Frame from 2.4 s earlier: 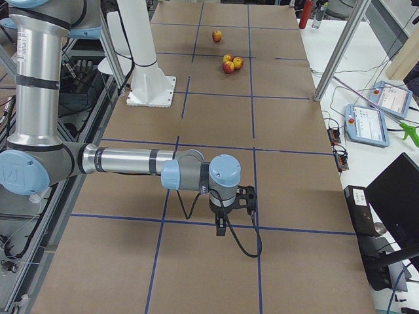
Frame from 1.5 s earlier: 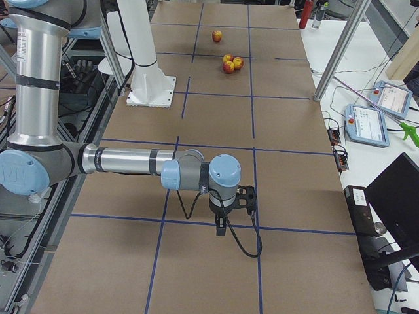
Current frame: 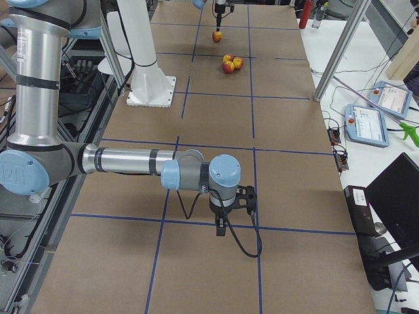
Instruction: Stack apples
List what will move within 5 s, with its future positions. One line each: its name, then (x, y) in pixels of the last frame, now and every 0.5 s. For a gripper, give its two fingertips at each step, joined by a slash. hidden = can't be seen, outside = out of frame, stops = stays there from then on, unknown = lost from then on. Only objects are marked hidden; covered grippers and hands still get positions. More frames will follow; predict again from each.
red-yellow apple: (217, 36) (217, 36) (218, 36) (219, 36) (222, 38) (232, 47) (232, 51) (231, 54) stops
right gripper: (217, 32)/(218, 27) (216, 35)/(217, 31) (216, 37)/(217, 33) (218, 38)/(219, 34) (221, 40)/(221, 36) (233, 50)/(233, 45) (233, 54)/(233, 49) (232, 57)/(232, 51) (231, 58)/(231, 52) (231, 56)/(231, 50) (230, 50)/(230, 44)

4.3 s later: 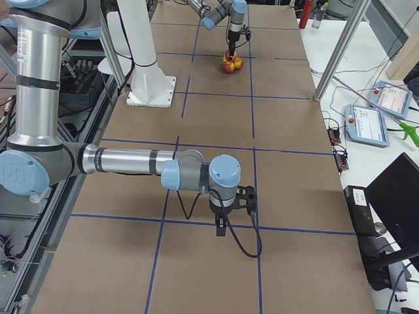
right gripper: (231, 58)/(231, 52) (230, 52)/(230, 47) (230, 46)/(230, 41) (230, 34)/(230, 29) (232, 16)/(232, 12) outside outside outside outside outside outside

